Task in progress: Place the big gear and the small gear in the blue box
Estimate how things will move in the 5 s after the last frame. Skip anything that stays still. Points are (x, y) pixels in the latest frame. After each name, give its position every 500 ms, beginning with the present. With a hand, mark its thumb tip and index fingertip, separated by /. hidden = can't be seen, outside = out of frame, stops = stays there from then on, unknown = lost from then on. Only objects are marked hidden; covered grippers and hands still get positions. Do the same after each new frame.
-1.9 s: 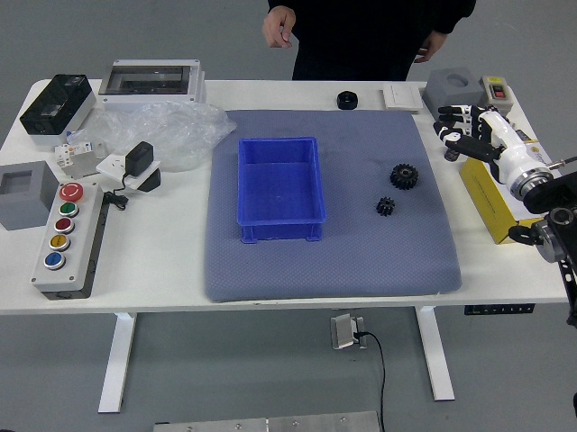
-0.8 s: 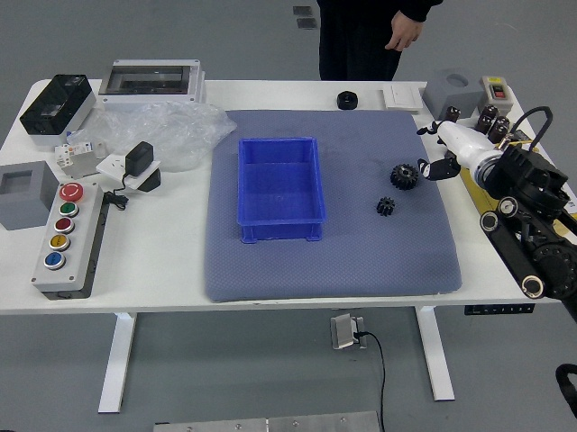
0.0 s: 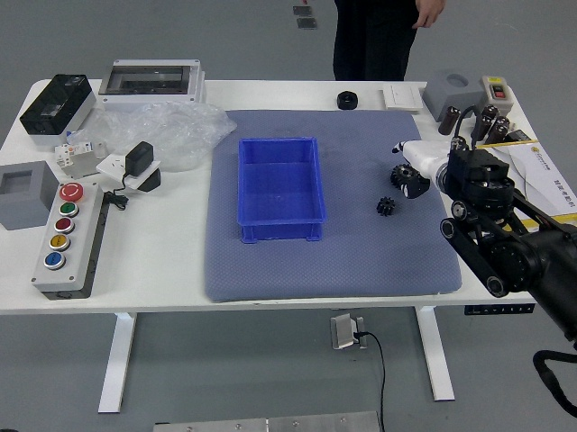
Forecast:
white and black robot hand: (405, 191)/(393, 151) (403, 193)/(389, 156) (404, 183)/(392, 144) (405, 190)/(393, 153) (407, 197)/(394, 161) (408, 204)/(395, 170) (408, 206)/(396, 172) (406, 205)/(395, 174) (403, 202)/(397, 174) (407, 186)/(403, 162) (407, 181)/(404, 164)
human hand on the left: outside (307, 12)/(301, 14) outside outside outside (345, 7)/(340, 9) outside outside outside (331, 9)/(322, 11) (327, 23)/(327, 27)
human hand on the right: (413, 27)/(423, 26) (426, 48)/(433, 48) (469, 56)/(466, 62) (466, 60)/(466, 67) (463, 65)/(466, 73) (461, 69)/(466, 78) (419, 54)/(429, 60) (418, 44)/(430, 48) (421, 45)/(432, 50) (425, 60)/(436, 64) (449, 68)/(457, 75)

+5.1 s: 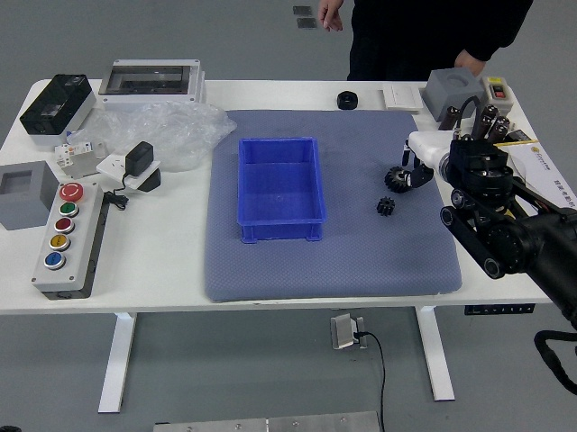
big black gear: (398, 179) (396, 178) (396, 178) (396, 178) (396, 178) (395, 178) (395, 179) (396, 176) (398, 165) (396, 144) (339, 129)
white and black robot hand: (407, 181)/(404, 165) (398, 180)/(397, 148) (397, 192)/(397, 155) (395, 191)/(396, 156) (395, 191)/(397, 160) (392, 192)/(394, 166) (390, 192)/(394, 166) (390, 189)/(395, 163) (392, 178)/(398, 153) (393, 160)/(397, 131) (339, 151)/(336, 113)
human hand on the left: (326, 26)/(328, 31) (330, 47)/(328, 53) (320, 71)/(317, 77) (308, 52)/(305, 57) (314, 50)/(310, 56) (309, 54)/(306, 59) (311, 52)/(307, 58) (310, 51)/(305, 56) (311, 47)/(307, 53) (328, 42)/(324, 46) (332, 19)/(326, 19)
human hand on the right: (454, 69)/(462, 77) (468, 72)/(474, 81) (453, 63)/(459, 71) (464, 69)/(470, 78) (467, 71)/(473, 80) (462, 68)/(469, 77) (459, 68)/(466, 77) (461, 68)/(468, 77) (459, 69)/(466, 78) (460, 70)/(467, 79) (444, 68)/(452, 75)

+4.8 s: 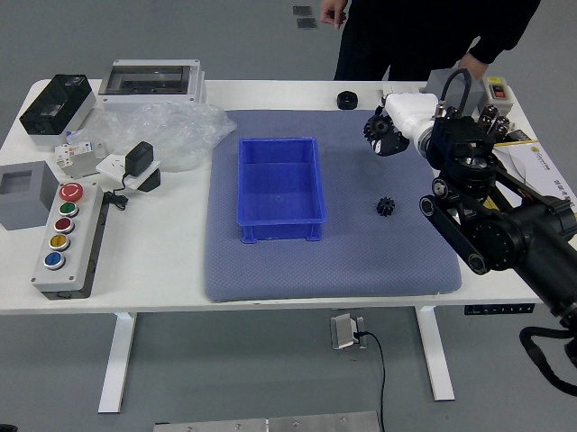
big black gear: (377, 129) (281, 129) (268, 161) (272, 206) (274, 215) stops
white and black robot hand: (376, 149)/(377, 114) (284, 155)/(275, 112) (271, 183)/(262, 145) (268, 187)/(265, 138) (320, 182)/(324, 139) (355, 199)/(360, 168) (371, 213)/(377, 191) (373, 217)/(377, 196) (377, 220)/(380, 199) (381, 220)/(381, 200) (384, 216)/(384, 196)
human hand on the left: (338, 24)/(332, 24) (324, 10)/(317, 10) outside outside (311, 4)/(301, 4) (312, 6)/(301, 5) (313, 7)/(302, 7) (317, 9)/(306, 9) (323, 10)/(313, 11) (339, 4)/(332, 5) outside
human hand on the right: (459, 68)/(465, 77) (421, 68)/(431, 72) (389, 52)/(399, 57) (385, 47)/(396, 53) (405, 41)/(410, 47) (410, 38)/(413, 44) (411, 36)/(413, 42) (414, 34)/(416, 41) (417, 38)/(420, 44) (420, 48)/(421, 54) outside

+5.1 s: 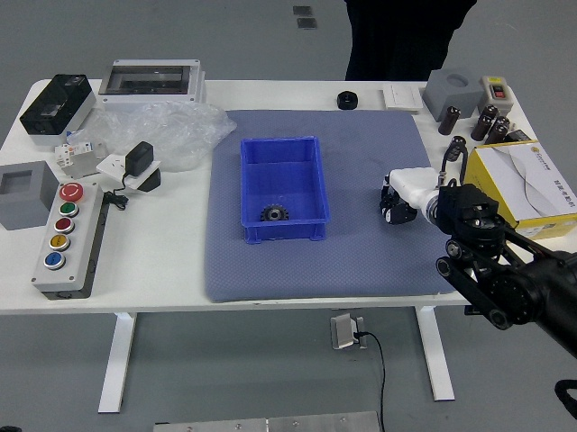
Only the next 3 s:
small black gear: (388, 203) (376, 159) (321, 143) (294, 155) (278, 189) stops
white and black robot hand: (384, 215)/(384, 195) (374, 172)/(373, 150) (320, 159)/(316, 133) (294, 170)/(289, 145) (294, 167)/(292, 125) (353, 134)/(360, 93) (421, 105)/(435, 77)

